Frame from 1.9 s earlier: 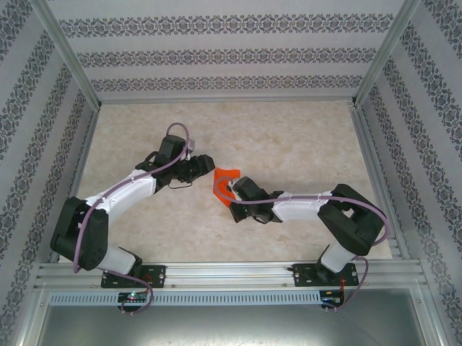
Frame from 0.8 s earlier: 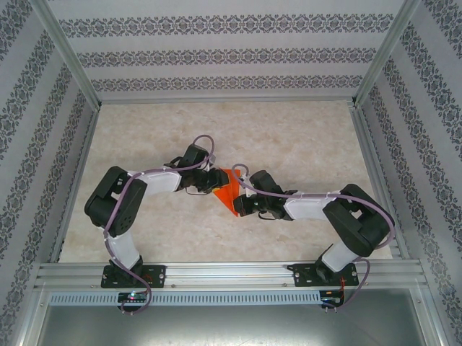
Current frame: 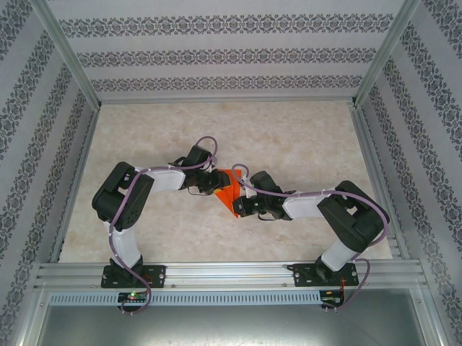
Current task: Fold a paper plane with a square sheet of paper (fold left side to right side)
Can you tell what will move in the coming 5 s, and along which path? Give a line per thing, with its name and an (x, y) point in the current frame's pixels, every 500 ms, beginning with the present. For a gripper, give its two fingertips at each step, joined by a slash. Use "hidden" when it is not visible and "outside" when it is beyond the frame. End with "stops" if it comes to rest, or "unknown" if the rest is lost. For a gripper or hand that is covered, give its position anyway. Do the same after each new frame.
robot's left gripper: (223, 188)/(230, 185) (223, 188)/(230, 185) (223, 188)/(230, 185) (223, 188)/(230, 185) (223, 188)/(230, 185) (223, 188)/(230, 185) (223, 188)/(230, 185) (223, 188)/(230, 185) (223, 188)/(230, 185) (226, 178)/(233, 175) (233, 181)/(237, 179)
robot's right gripper: (233, 207)/(234, 207) (233, 201)/(239, 200) (235, 186)/(240, 188) (232, 186)/(236, 188) (232, 187)/(234, 188) (236, 189)/(236, 189) (239, 188)/(239, 189) stops

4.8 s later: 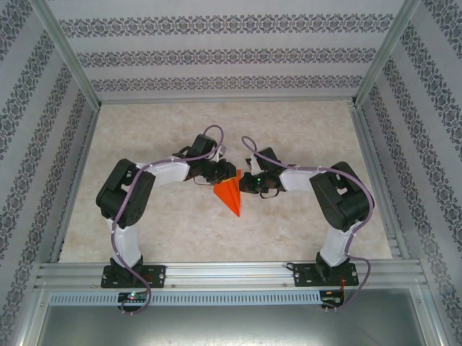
robot's left gripper: (233, 178)/(237, 176) (232, 183)/(236, 181) (229, 185)/(233, 184) stops
robot's right gripper: (240, 189)/(240, 189) (240, 188)/(240, 189) (240, 188)/(240, 188) (239, 187)/(243, 187) (236, 191)/(238, 191) (230, 205)/(232, 205) (231, 208)/(234, 208) stops

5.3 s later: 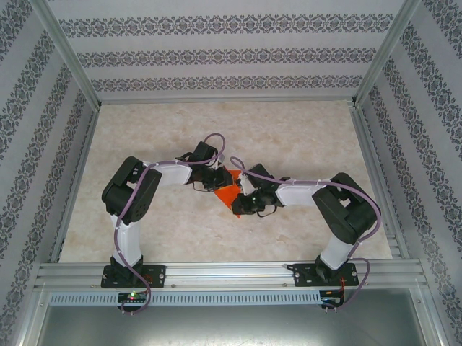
robot's left gripper: (229, 186)/(232, 184) (230, 187)/(233, 186) (230, 187)/(233, 186) (230, 187)/(233, 186) (228, 186)/(231, 185) (236, 192)/(238, 192) (236, 197)/(237, 197) (235, 196)/(236, 196) (230, 180)/(231, 180) (226, 170)/(227, 170) (215, 158)/(217, 157)

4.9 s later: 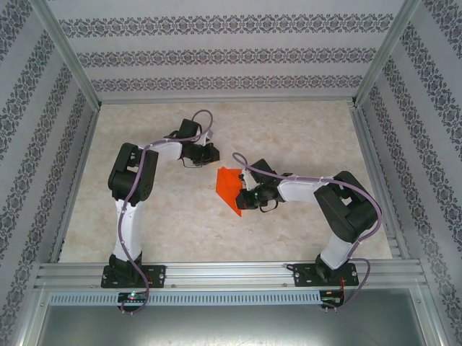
orange folded paper: (230, 187) (232, 188) (232, 188) (232, 188) (232, 186) (232, 185) (233, 186) (234, 186) (234, 184) (238, 164) (243, 143)
robot's left gripper: (218, 160)/(220, 159) (205, 160)/(211, 158) (220, 183)/(227, 180) (222, 182)/(229, 179) (222, 182)/(230, 179) (228, 174)/(236, 171) (227, 175)/(236, 172) (227, 177)/(236, 174) (237, 172)/(238, 172) (240, 144)/(240, 144) (244, 124)/(244, 124)
robot's right gripper: (238, 207)/(238, 207) (240, 194)/(247, 194) (254, 178)/(265, 179) (236, 187)/(244, 188) (241, 187)/(241, 187) (244, 185)/(244, 185) (245, 185)/(245, 185) (246, 186)/(246, 186) (247, 184)/(252, 184) (271, 169)/(285, 176) (260, 166)/(266, 170)

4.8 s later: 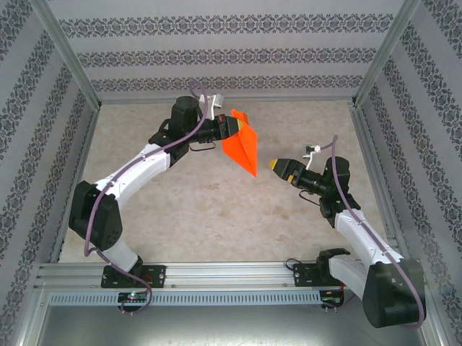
orange folded paper: (242, 143) (244, 142) (245, 142) (248, 145) (243, 150) (244, 163) (243, 179) (243, 188) (242, 190) stops
robot's left gripper: (242, 125)/(242, 125) (246, 123)/(246, 123) (246, 125)/(246, 125) (242, 130)/(248, 127) (190, 141)/(208, 140) (156, 150)/(179, 147) (158, 151)/(181, 147) (179, 167)/(199, 163) (218, 182)/(234, 176) (235, 177)/(239, 176) (232, 178)/(233, 178)
robot's right gripper: (270, 163)/(278, 169) (248, 167)/(252, 171) (247, 161)/(248, 162) (250, 166)/(251, 166) (254, 173)/(254, 173) (261, 175)/(262, 174) (253, 200)/(253, 190) (244, 214)/(259, 191) (254, 181)/(275, 177) (258, 179)/(276, 180) (252, 180)/(261, 182)

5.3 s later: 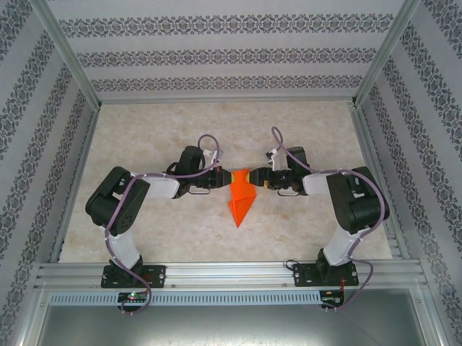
orange folded paper: (243, 195) (243, 196) (244, 197) (242, 196) (241, 194) (240, 193) (239, 192) (240, 192) (241, 191) (239, 188) (238, 186)
robot's left gripper: (234, 179)/(235, 179) (235, 180)/(236, 180) (235, 182)/(235, 182) (219, 170)/(231, 172) (241, 198)/(255, 209) (236, 201)/(252, 213) (235, 206)/(245, 215) (236, 209)/(241, 213) (237, 210)/(238, 211) (237, 203)/(238, 204) (240, 200)/(241, 200)
robot's right gripper: (247, 178)/(254, 181) (247, 181)/(251, 182) (252, 181)/(252, 181) (256, 183)/(256, 183) (251, 178)/(251, 178) (252, 179)/(252, 179) (251, 178)/(251, 179) (251, 180)/(251, 180) (261, 161)/(268, 165) (267, 177)/(277, 181) (253, 183)/(262, 186)

